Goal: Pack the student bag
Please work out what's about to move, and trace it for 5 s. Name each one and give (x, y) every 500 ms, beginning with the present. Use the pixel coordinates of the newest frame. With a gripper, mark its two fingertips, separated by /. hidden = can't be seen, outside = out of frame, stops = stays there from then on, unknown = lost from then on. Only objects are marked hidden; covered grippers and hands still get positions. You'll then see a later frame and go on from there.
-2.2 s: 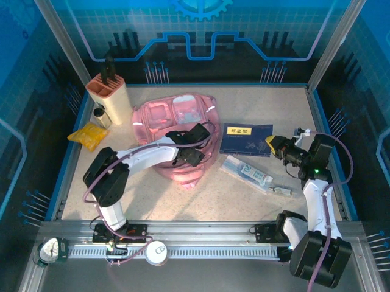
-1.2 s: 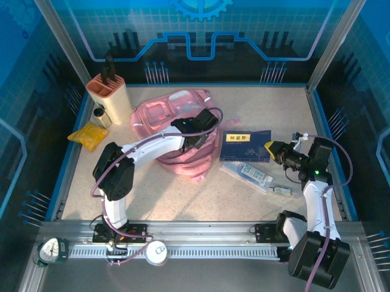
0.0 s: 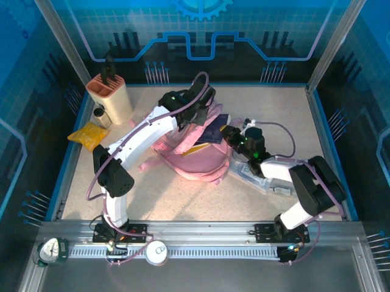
pink backpack: (184, 137) (184, 137) (185, 137) (185, 137) (186, 136) (188, 135) (187, 135) (188, 135) (191, 134) (194, 132) (198, 130)
dark blue book with yellow label: (207, 130) (199, 130) (199, 132) (199, 130) (199, 127) hidden hidden hidden hidden hidden hidden
robot's left gripper: (194, 113)/(195, 113) (194, 113)/(194, 113) (194, 114)/(195, 114) (195, 114)/(195, 114) (196, 120)/(196, 120) (185, 139)/(197, 139) (146, 157)/(158, 151) (153, 150)/(156, 147) (160, 148)/(160, 148) (171, 154)/(171, 154) (180, 156)/(180, 156)
robot's right gripper: (222, 128)/(223, 129) (211, 128)/(217, 133) (212, 145)/(218, 147) (192, 142)/(196, 142) (211, 150)/(220, 150) (222, 161)/(235, 159) (213, 173)/(226, 171) (208, 177)/(220, 176) (214, 153)/(228, 153) (223, 143)/(240, 143) (204, 171)/(218, 165)

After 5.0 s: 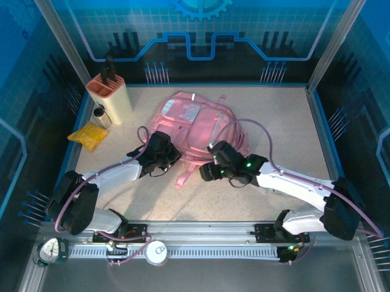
pink backpack: (198, 130) (199, 131) (200, 131) (201, 131) (200, 131) (198, 131) (196, 131) (195, 130) (194, 131) (190, 131) (191, 133)
robot's left gripper: (179, 156)/(179, 156) (186, 157)/(186, 157) (187, 157)/(187, 157) (187, 156)/(187, 156) (186, 155)/(186, 155) (175, 152)/(175, 152) (167, 141)/(171, 138) (182, 169)/(189, 160) (195, 162)/(195, 162) (174, 153)/(174, 153) (161, 146)/(164, 143)
robot's right gripper: (204, 170)/(219, 165) (190, 174)/(201, 170) (188, 168)/(197, 165) (189, 165)/(195, 163) (200, 166)/(200, 166) (223, 167)/(223, 167) (206, 173)/(207, 173) (204, 174)/(204, 174) (206, 175)/(207, 175) (225, 166)/(225, 166) (203, 176)/(203, 175)

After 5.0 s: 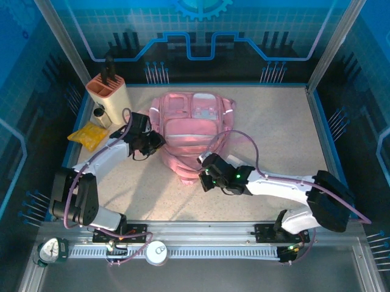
pink backpack: (191, 133) (191, 134) (191, 133) (191, 134) (188, 135) (184, 135) (184, 135) (184, 134) (182, 134) (180, 135) (178, 136)
robot's left gripper: (160, 146)/(164, 143) (169, 167)/(178, 157) (176, 166)/(178, 163) (170, 161)/(170, 161) (154, 159)/(154, 159) (146, 158)/(152, 151) (180, 178)/(191, 166) (185, 174)/(190, 166) (184, 171)/(184, 171) (163, 173)/(163, 173) (156, 176)/(161, 172)
robot's right gripper: (203, 176)/(203, 175) (200, 176)/(200, 176) (200, 176)/(200, 176) (204, 173)/(204, 173) (217, 166)/(217, 166) (207, 169)/(207, 169) (208, 170)/(208, 170) (207, 170)/(208, 170) (208, 170)/(208, 170) (214, 164)/(214, 164) (209, 165)/(215, 162)

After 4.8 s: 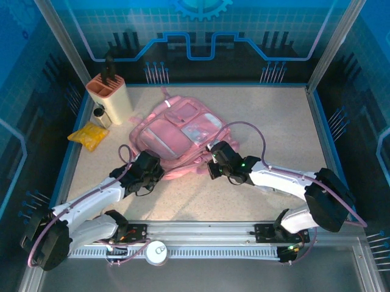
robot's left gripper: (160, 173)/(160, 173) (153, 173)/(165, 164) (158, 164)/(179, 158) (160, 160)/(181, 156) (164, 161)/(186, 158) (185, 163)/(202, 162) (182, 147)/(196, 147) (181, 155)/(195, 154) (186, 162)/(200, 160) (187, 161)/(203, 158) (177, 157)/(197, 150)
robot's right gripper: (212, 164)/(212, 164) (208, 160)/(221, 158) (201, 149)/(215, 152) (204, 148)/(214, 152) (205, 145)/(206, 145) (204, 139)/(205, 139) (207, 138)/(207, 138) (204, 137)/(207, 141) (205, 142)/(210, 147) (206, 139)/(206, 139) (203, 138)/(203, 138)

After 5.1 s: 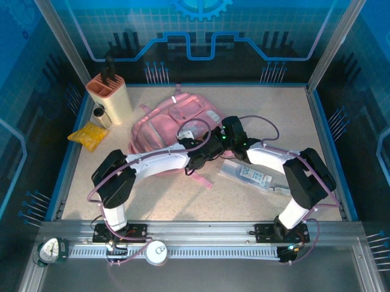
robot's left gripper: (178, 156)/(196, 149) (186, 155)/(197, 153) (187, 154)/(198, 154) (186, 154)/(197, 153) (189, 151)/(195, 151) (191, 148)/(194, 148) (192, 151)/(195, 151) (190, 151)/(190, 151) (184, 159)/(188, 159) (186, 159)/(187, 159) (178, 160)/(178, 160)

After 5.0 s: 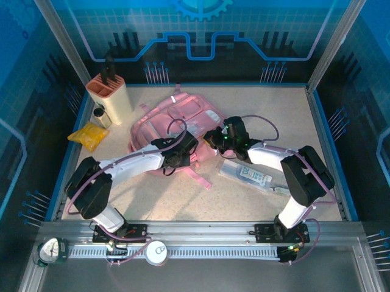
pink backpack: (177, 134) (179, 133) (179, 133) (181, 132) (184, 132) (186, 131) (186, 131) (186, 132) (182, 133) (177, 132) (177, 132)
robot's left gripper: (178, 159)/(179, 159) (174, 167)/(177, 167) (175, 166)/(175, 166) (170, 165)/(170, 165) (192, 159)/(193, 159) (193, 160)/(193, 160) (192, 160)/(192, 160) (172, 160)/(172, 160) (184, 160)/(184, 160) (193, 159)/(193, 159) (193, 160)/(193, 160)
robot's right gripper: (204, 137)/(204, 138) (205, 138)/(205, 138) (205, 138)/(206, 138) (212, 129)/(212, 129) (214, 124)/(221, 130) (199, 146)/(206, 152) (201, 147)/(201, 147) (204, 145)/(204, 145) (207, 130)/(208, 131) (205, 135)/(213, 141) (195, 145)/(200, 149)

